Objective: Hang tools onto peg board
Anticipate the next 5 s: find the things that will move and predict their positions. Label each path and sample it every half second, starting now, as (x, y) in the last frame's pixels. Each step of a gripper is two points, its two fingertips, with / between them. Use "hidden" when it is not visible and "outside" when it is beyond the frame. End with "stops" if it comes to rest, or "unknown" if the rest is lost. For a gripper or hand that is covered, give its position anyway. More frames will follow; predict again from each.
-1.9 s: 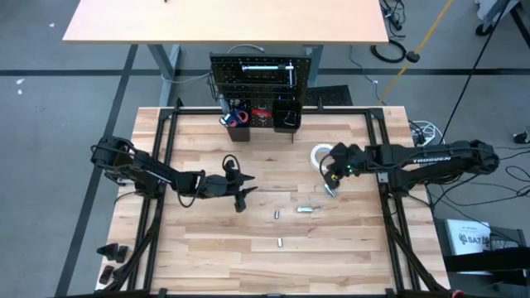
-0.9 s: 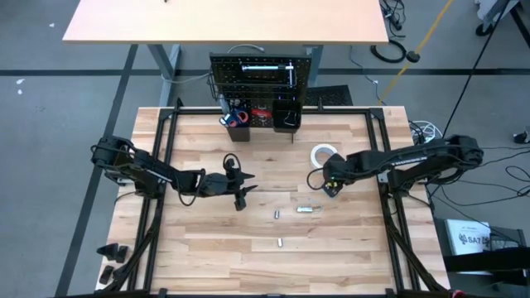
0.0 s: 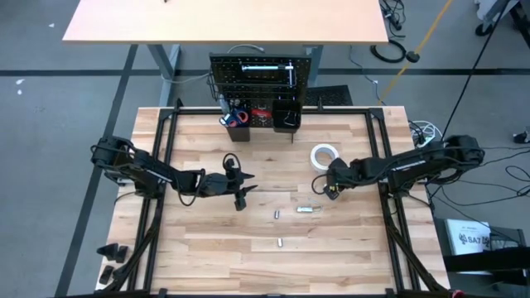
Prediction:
small dark metal socket: hidden (316, 175) (289, 186) (286, 187) (283, 188) (282, 189) (281, 190) (282, 185) (286, 172) (290, 149) (292, 122)
robot's left gripper: (254, 177)/(257, 186) (261, 183)/(262, 192) (265, 182)/(266, 191) (280, 185)/(280, 194) (280, 194)/(278, 204) (281, 187)/(281, 197) (285, 185)/(284, 195) (285, 189)/(285, 191) (284, 185)/(284, 186) (289, 145)/(289, 146) (289, 121)/(289, 123)
robot's right gripper: (334, 182)/(335, 181) (320, 182)/(321, 180) (292, 192)/(293, 190) (286, 197)/(286, 195) (284, 191)/(284, 189) (283, 194)/(283, 192) (282, 195)/(282, 193) (282, 195)/(282, 193) (286, 194)/(287, 186) (305, 168)/(310, 157) (308, 169)/(312, 159)

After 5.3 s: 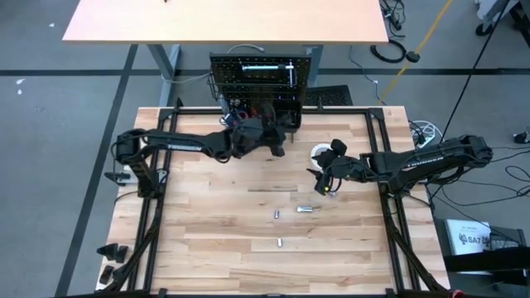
robot's left gripper: (289, 119)/(289, 120) (290, 120)/(291, 124) (284, 111)/(287, 119) (288, 118)/(291, 126) (290, 122)/(290, 122) (290, 110)/(290, 110) (297, 124)/(297, 124) (290, 175)/(290, 175) (265, 184)/(265, 184) (263, 191)/(263, 192) (265, 183)/(266, 189)
robot's right gripper: (307, 169)/(311, 158) (307, 169)/(312, 159) (308, 169)/(312, 159) (309, 170)/(314, 160) (307, 169)/(312, 159) (305, 168)/(310, 158) (306, 169)/(310, 159) (314, 188)/(317, 179) (302, 206)/(303, 195) (283, 214)/(283, 203) (275, 220)/(276, 207)

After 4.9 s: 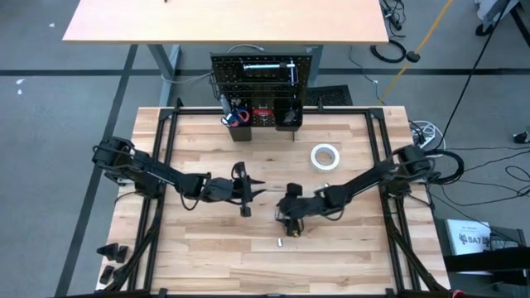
small silver socket: (277, 214) hidden hidden (286, 206) (295, 221) (297, 224) (297, 223) (297, 222) (295, 218) (294, 213) (295, 212)
robot's left gripper: (265, 184)/(266, 190) (264, 184)/(265, 190) (264, 184)/(265, 190) (264, 186)/(264, 192) (268, 223)/(266, 229) (284, 220)/(283, 224) (289, 216)/(289, 224) (294, 220)/(293, 228) (298, 216)/(296, 224) (300, 212)/(298, 221) (299, 212)/(298, 216)
robot's right gripper: (276, 219)/(277, 206) (275, 221)/(276, 208) (277, 217)/(277, 209) (283, 208)/(283, 203) (296, 230)/(293, 224) (296, 227)/(293, 221) (297, 228)/(293, 221) (295, 226)/(292, 219) (294, 224)/(291, 217) (292, 219)/(289, 212) (292, 218)/(289, 211)

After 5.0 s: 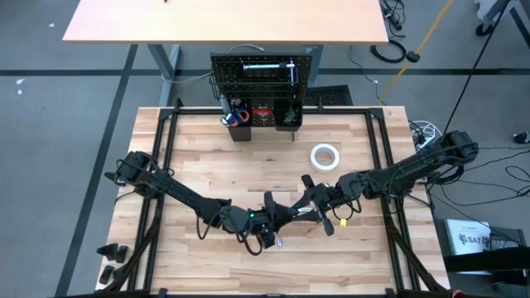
small silver socket: (295, 212) (296, 208) (284, 149) (284, 124) (284, 112) hidden hidden hidden hidden hidden hidden
robot's left gripper: (299, 212)/(298, 216) (298, 208)/(297, 210) (285, 150)/(286, 152) (285, 114)/(287, 116) (286, 110)/(288, 113) (284, 108)/(289, 115) (289, 135)/(293, 144) (274, 197)/(272, 207) (269, 202)/(267, 211) stops
robot's right gripper: (292, 218)/(289, 211) (294, 218)/(290, 206) (307, 196)/(306, 183) (306, 194)/(306, 182) (305, 192)/(306, 179) (305, 192)/(306, 180) (308, 195)/(309, 183) (301, 216)/(301, 204) (287, 237)/(285, 227) (276, 247)/(275, 235) (278, 247)/(277, 235)

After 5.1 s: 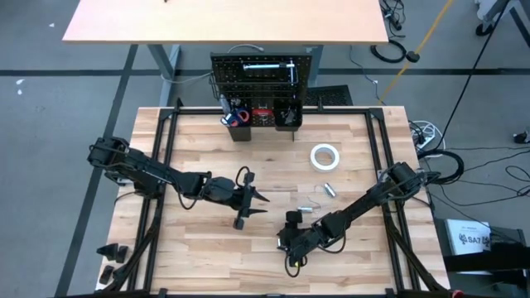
small silver socket: (280, 243) (284, 235) (287, 228) (289, 223) (291, 219) (292, 214) (290, 213) (289, 211) (290, 209) (291, 208) (291, 171)
robot's left gripper: (269, 202)/(267, 211) (269, 202)/(267, 211) (270, 217)/(268, 226) (285, 214)/(284, 219) (287, 218)/(286, 221) (290, 214)/(290, 218) (294, 213)/(293, 216) (294, 207)/(293, 211) (293, 209)/(292, 212) (292, 208)/(292, 209) (289, 188)/(289, 190)
robot's right gripper: (278, 247)/(278, 235) (279, 245)/(279, 239) (284, 233)/(283, 225) (290, 218)/(289, 210) (291, 218)/(290, 210) (290, 218)/(289, 210) (286, 217)/(285, 209) (285, 216)/(284, 208) (285, 216)/(284, 208) (286, 217)/(285, 207) (305, 199)/(306, 188)

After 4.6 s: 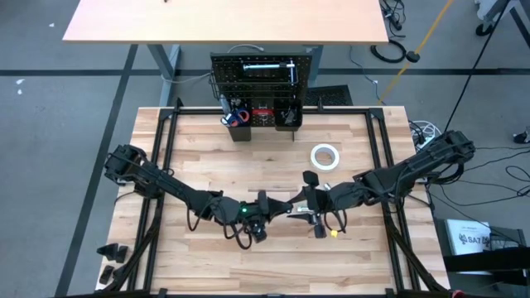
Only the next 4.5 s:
small silver socket: (291, 208) (291, 161) (291, 115) hidden hidden hidden hidden hidden hidden hidden
robot's left gripper: (292, 207)/(292, 208) (288, 177)/(288, 179) (291, 127)/(292, 129) (295, 120)/(295, 122) (293, 111)/(294, 113) (290, 108)/(294, 115) (291, 109)/(295, 117) (291, 143)/(293, 153) (283, 187)/(283, 198) (280, 191)/(279, 202)
robot's right gripper: (287, 216)/(286, 205) (307, 196)/(308, 185) (311, 191)/(313, 180) (311, 191)/(313, 180) (312, 191)/(314, 180) (312, 191)/(314, 180) (312, 191)/(314, 180) (314, 197)/(316, 187) (310, 212)/(310, 203) (308, 215)/(308, 206)

